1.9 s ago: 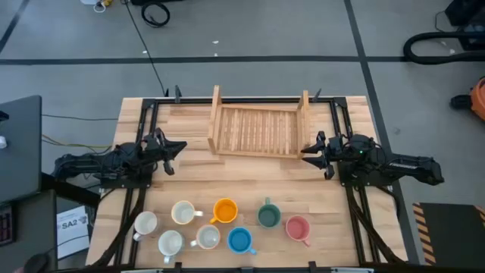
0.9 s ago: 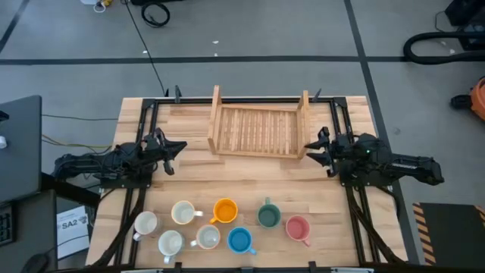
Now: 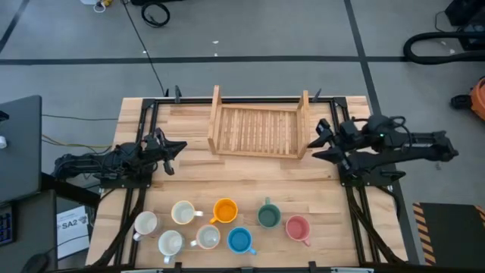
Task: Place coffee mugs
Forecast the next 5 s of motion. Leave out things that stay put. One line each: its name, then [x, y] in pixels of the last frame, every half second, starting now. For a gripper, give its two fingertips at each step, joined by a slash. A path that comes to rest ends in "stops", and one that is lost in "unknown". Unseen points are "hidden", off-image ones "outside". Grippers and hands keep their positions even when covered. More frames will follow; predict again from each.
pink mug: [298, 229] [298, 229] [298, 229] [298, 229] [298, 229] [298, 229] [298, 229] [298, 229] [298, 229] [299, 228] [293, 192]
robot's right gripper: [309, 156]/[305, 148] [291, 180]/[286, 173] [289, 203]/[288, 197] [296, 215]/[296, 208] [294, 220]/[294, 213] [293, 219]/[293, 212] [295, 220]/[294, 213] [296, 223]/[295, 215] [297, 222]/[296, 218] [297, 218]/[297, 217] [291, 201]/[291, 200]

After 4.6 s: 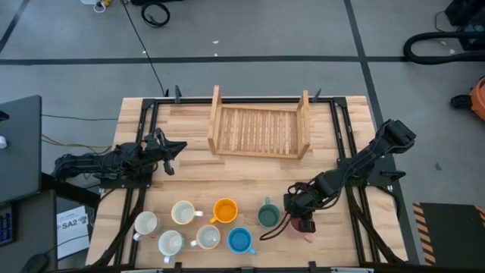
pink mug: [299, 227] [291, 183] [283, 139] [279, 105] [286, 112] [285, 110] [285, 107] [286, 105] [288, 111] stops
robot's right gripper: [298, 216]/[298, 215] [284, 193]/[283, 192] [267, 123]/[267, 121] [280, 93]/[280, 92] [287, 105]/[288, 104] [287, 105]/[287, 103] [283, 94]/[284, 93] [286, 101]/[286, 100] [288, 107]/[288, 106] [290, 107]/[290, 106] [287, 104]/[287, 102]

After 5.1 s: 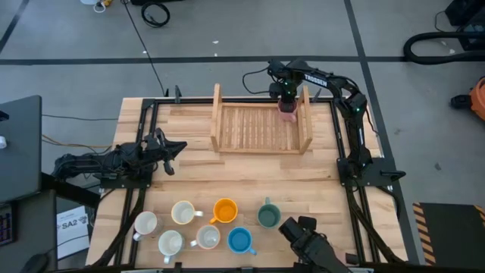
robot's right gripper: [287, 104]/[287, 102] [287, 105]/[287, 102] [287, 107]/[288, 100] [288, 106]/[289, 98] [288, 98]/[289, 89] [277, 103]/[279, 93] [270, 152]/[269, 142] [274, 189]/[272, 178] [274, 202]/[274, 192] stops

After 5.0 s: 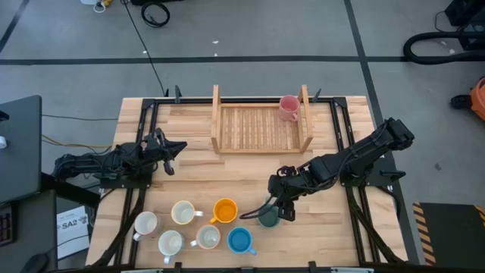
green mug: [268, 215] [268, 215] [269, 215] [272, 215] [272, 203] [270, 189] [274, 158] [281, 136] [286, 133] stops
robot's right gripper: [275, 206]/[276, 195] [272, 209]/[274, 199] [274, 212]/[275, 202] [274, 210]/[275, 205] [273, 208]/[273, 206] [270, 190]/[270, 188] [276, 148]/[276, 146] [282, 130]/[283, 129] [289, 128]/[289, 127] stops

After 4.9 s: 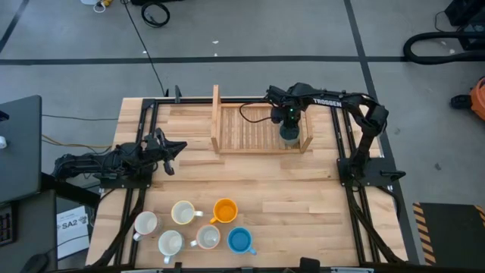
robot's left gripper: [187, 143]/[187, 144] [187, 143]/[187, 144] [187, 143]/[187, 144] [187, 143]/[187, 144] [186, 141]/[187, 144] [182, 137]/[183, 147] [196, 153]/[195, 164] [195, 184]/[192, 196] [195, 201]/[188, 212] [197, 204]/[189, 213] [193, 207]/[189, 212]
robot's right gripper: [289, 128]/[289, 126] [288, 128]/[288, 126] [288, 128]/[289, 125] [289, 129]/[289, 122] [290, 130]/[290, 122] [288, 122]/[289, 114] [276, 124]/[277, 116] stops

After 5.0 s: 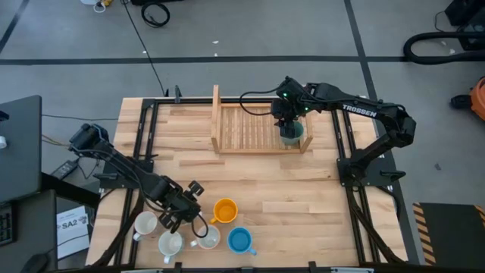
cream mug: [184, 212] [183, 211] [189, 204] [209, 177] [225, 135] [232, 111] [238, 102] [236, 108] [230, 106] [226, 106] [226, 109]
robot's left gripper: [193, 207]/[189, 212] [191, 204]/[190, 205] [193, 196]/[192, 198] [208, 171]/[208, 173] [220, 119]/[220, 121] [224, 99]/[225, 100] [236, 95]/[237, 96] [233, 103]/[234, 105] [226, 100]/[227, 101] stops
robot's right gripper: [275, 126]/[275, 118] [275, 126]/[275, 118] [274, 126]/[275, 118] [271, 124]/[272, 115] [262, 116]/[267, 111] [257, 111]/[262, 106] [257, 111]/[262, 107] [267, 107]/[272, 102] stops

